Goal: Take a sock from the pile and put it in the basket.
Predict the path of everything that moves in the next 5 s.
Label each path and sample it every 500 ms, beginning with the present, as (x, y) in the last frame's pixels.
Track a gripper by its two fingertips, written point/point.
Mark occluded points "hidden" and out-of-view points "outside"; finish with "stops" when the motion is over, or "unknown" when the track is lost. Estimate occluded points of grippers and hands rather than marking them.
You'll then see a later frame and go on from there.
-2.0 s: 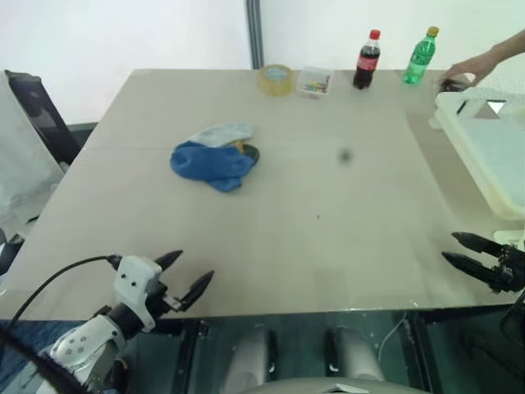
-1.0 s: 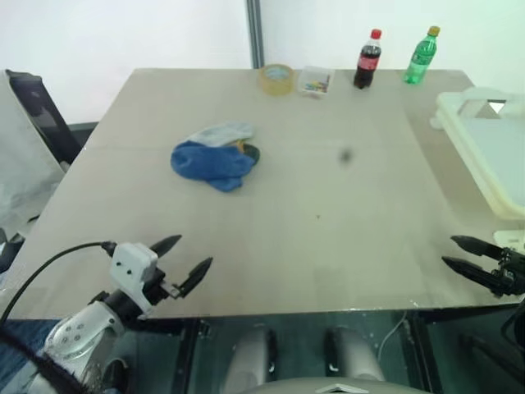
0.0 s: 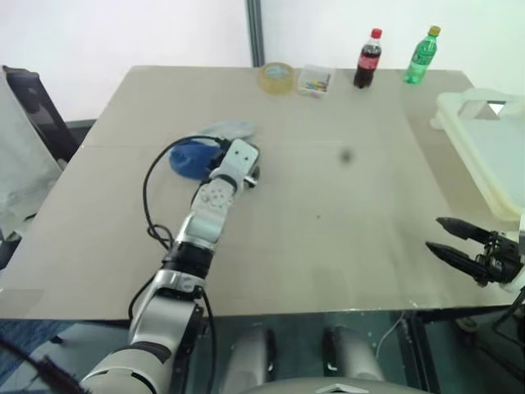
blue ankle sock: (211, 163) (211, 163) (214, 165) (262, 182) (320, 215) (314, 206) stops
left gripper: (229, 163)/(258, 172) (235, 167)/(249, 172) (241, 170)/(246, 172) (286, 195)/(290, 198) (350, 233)/(354, 236) (327, 197)/(357, 206) (341, 213)/(369, 228) (310, 181)/(340, 196) (272, 152)/(302, 165) (226, 176)/(257, 190) (216, 181)/(244, 193)
right gripper: (436, 219)/(426, 243) (436, 218)/(425, 242) (437, 220)/(426, 244) (447, 217)/(433, 240) (449, 215)/(436, 238) (448, 216)/(434, 239) (449, 214)/(434, 237) (442, 215)/(429, 240) (435, 216)/(424, 245) (430, 218)/(422, 248) (431, 219)/(423, 249)

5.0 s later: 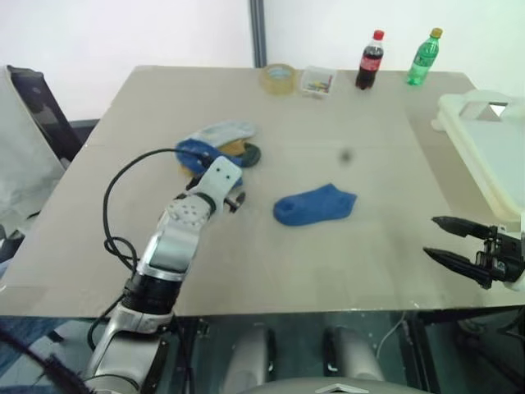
blue ankle sock: (210, 165) (217, 167) (262, 173) (305, 172) (309, 172) (311, 173) (310, 172) (310, 171) (309, 171) (309, 171) (309, 185)
left gripper: (216, 181)/(244, 193) (237, 184)/(242, 186) (285, 181)/(289, 184) (327, 174)/(337, 178) (320, 159)/(348, 168) (282, 157)/(295, 161) (274, 157)/(286, 160) (274, 158)/(286, 163) (270, 160)/(289, 168) (281, 166)/(287, 169) (272, 189)/(275, 192)
right gripper: (431, 219)/(423, 249) (433, 221)/(424, 250) (433, 220)/(424, 249) (427, 213)/(414, 239) (391, 187)/(374, 203) (344, 188)/(333, 195) (336, 181)/(333, 184) (339, 177)/(336, 179) (339, 175)/(336, 177) (339, 175)/(336, 177) (347, 179)/(344, 183)

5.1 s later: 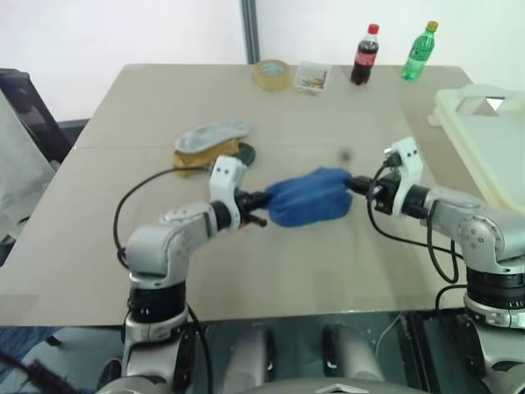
blue ankle sock: (308, 188) (311, 200) (312, 199) (313, 200) (314, 200) (314, 200) (314, 200) (312, 201) (311, 202) (310, 203) (315, 204)
left gripper: (269, 195)/(272, 198) (273, 204)/(276, 207) (274, 202)/(277, 205) (276, 204)/(279, 207) (277, 203)/(281, 206) (277, 197)/(281, 200) (278, 198)/(281, 201) (278, 198)/(283, 199) (277, 197)/(284, 197) (281, 198)/(287, 198) (300, 192)/(305, 195)
right gripper: (349, 181)/(346, 184) (347, 194)/(345, 197) (349, 196)/(347, 198) (349, 196)/(346, 199) (348, 200)/(344, 203) (340, 197)/(333, 205) (325, 187)/(311, 202) (325, 191)/(313, 206) (326, 194)/(314, 210) (326, 198)/(315, 214) (324, 199)/(312, 215)

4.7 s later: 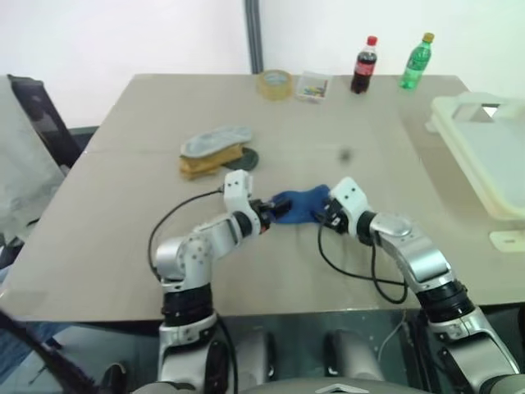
blue ankle sock: (312, 206) (317, 206) (326, 210) (323, 208) (320, 207) (313, 207) (304, 209) stops
blue ankle sock: (312, 204) (317, 204) (326, 206) (322, 203) (319, 201) (319, 200) (322, 202) (317, 201) (309, 203) (305, 202) (308, 191)
left gripper: (287, 199)/(292, 202) (309, 187)/(313, 190) (326, 185)/(330, 187) (302, 179)/(305, 180) (277, 173)/(281, 173) (269, 176)/(273, 176) (272, 185)/(276, 185) (278, 187)/(282, 188) stops
right gripper: (326, 199)/(313, 214) (323, 199)/(312, 215) (323, 199)/(313, 215) (322, 196)/(314, 211) (321, 193)/(315, 206) (321, 191)/(317, 202) (322, 190)/(318, 197) (316, 191)/(314, 195) (308, 193)/(306, 197) (309, 192)/(306, 196) (307, 181)/(304, 185)

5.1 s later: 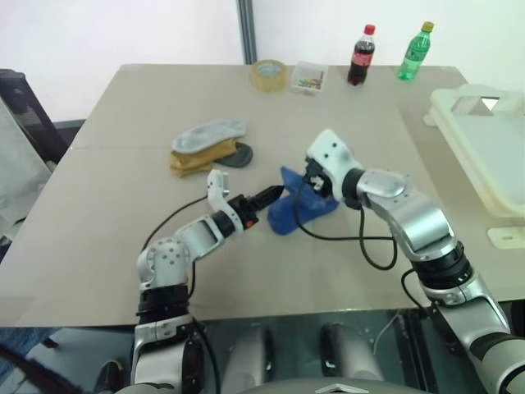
blue ankle sock: (304, 209) (304, 209) (304, 209) (304, 209) (304, 209) (310, 204) (323, 209) (324, 209) (327, 207) (329, 205) (330, 203)
blue ankle sock: (308, 189) (336, 135) (321, 177) (306, 219) (306, 219) (311, 213) (326, 217) (327, 218) (328, 212) (328, 205) (329, 202)
left gripper: (281, 186)/(285, 187) (282, 185)/(286, 186) (283, 186)/(287, 187) (283, 186)/(287, 188) (276, 199)/(288, 195) (277, 200)/(290, 196) (286, 218)/(304, 225) (292, 230)/(301, 234) (294, 220)/(297, 223) (290, 206)/(293, 208) (291, 200)/(294, 203)
right gripper: (306, 178)/(304, 182) (331, 119)/(328, 123) (333, 146)/(325, 154) (335, 172)/(322, 185) (329, 187)/(320, 197) (336, 190)/(333, 195) (352, 204)/(349, 208) (352, 202)/(349, 206) (356, 201)/(353, 205) (357, 192)/(355, 197) (362, 192)/(360, 196)

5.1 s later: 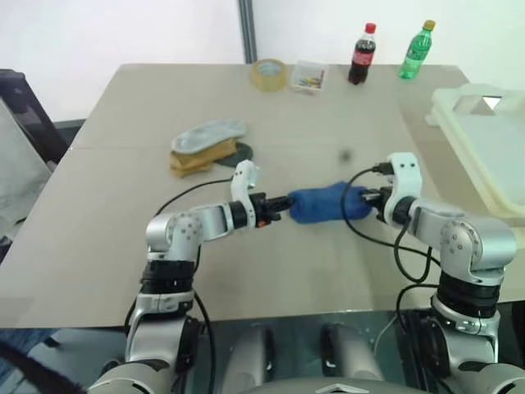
left gripper: (291, 199)/(294, 202) (293, 194)/(296, 196) (294, 184)/(297, 187) (296, 191)/(300, 193) (297, 192)/(300, 195) (298, 189)/(301, 191) (301, 188)/(304, 190) (305, 191)/(308, 193) (305, 193)/(309, 196) (303, 196)/(306, 198) (301, 198)/(304, 200)
right gripper: (363, 192)/(362, 196) (363, 190)/(361, 195) (363, 190)/(362, 194) (365, 190)/(363, 194) (365, 192)/(364, 196) (366, 191)/(365, 195) (371, 195)/(368, 201) (369, 179)/(360, 183) (362, 178)/(347, 184) (361, 184)/(345, 188) (358, 190)/(340, 194)

